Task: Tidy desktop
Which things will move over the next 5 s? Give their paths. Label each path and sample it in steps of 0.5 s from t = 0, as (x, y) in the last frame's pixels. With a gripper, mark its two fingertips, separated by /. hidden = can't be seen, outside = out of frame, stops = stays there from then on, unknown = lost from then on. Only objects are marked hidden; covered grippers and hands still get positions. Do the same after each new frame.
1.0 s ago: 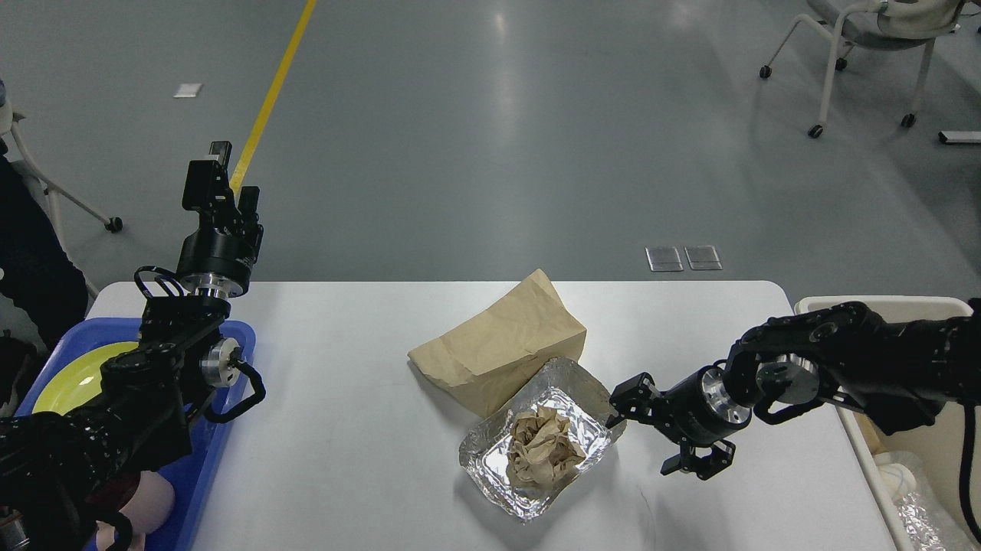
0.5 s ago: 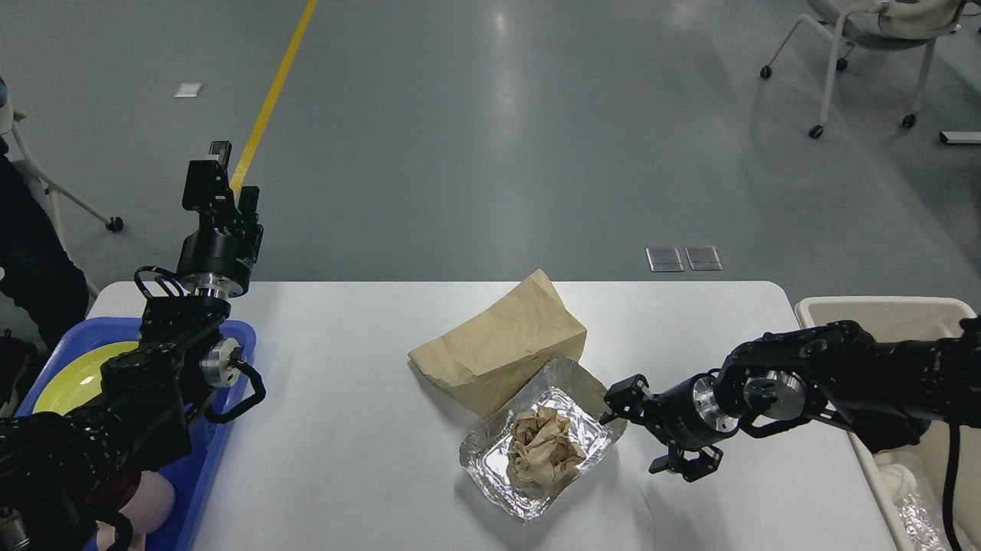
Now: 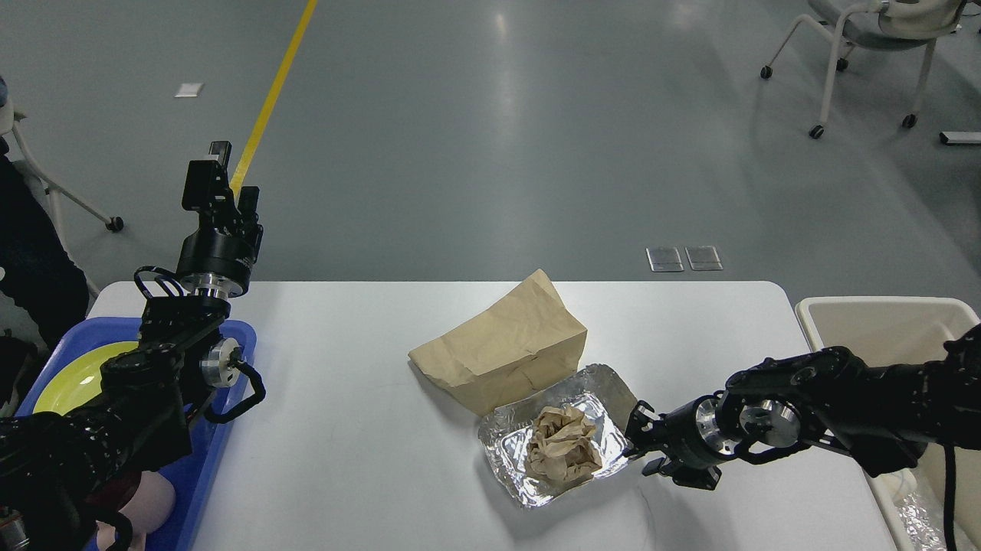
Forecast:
aluminium foil tray: (561, 435) (596, 395) (629, 343) (655, 262) (686, 209) (767, 238) (872, 284) (895, 331) (887, 384) (880, 427) (878, 425)
crumpled brown paper ball: (564, 445) (595, 405) (628, 352) (653, 273) (673, 225) (738, 252) (822, 284) hidden hidden hidden hidden
robot's right gripper: (639, 456)/(639, 456) (693, 431)/(693, 431) (688, 390)/(688, 390) (721, 280)/(721, 280) (753, 241)/(753, 241) (848, 273)/(848, 273) (932, 331)/(932, 331) outside (956, 328)/(978, 389) (662, 199)/(704, 240) (523, 211)/(583, 250)

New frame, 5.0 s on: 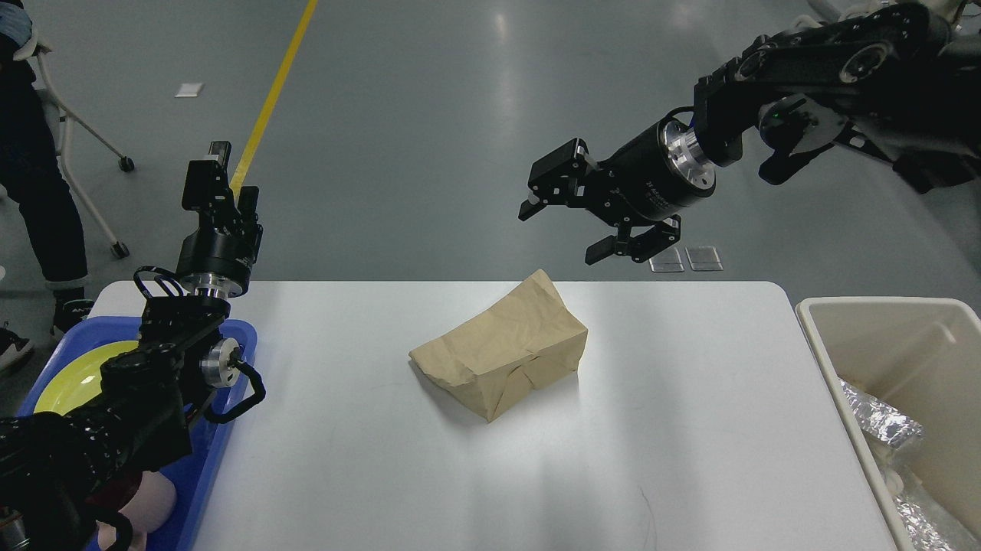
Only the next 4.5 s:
brown paper bag: (504, 349) (504, 349) (504, 349) (511, 349) (536, 336) (575, 295) (666, 143) (878, 270) (952, 399) (940, 481)
robot's right gripper: (523, 211)/(583, 250) (518, 313)/(565, 351) (518, 323)/(554, 364) (548, 358)/(548, 358) (585, 346)/(585, 346) (629, 278)/(629, 278) (727, 147)/(727, 147) (948, 294)/(948, 294) outside (966, 299)/(965, 361)

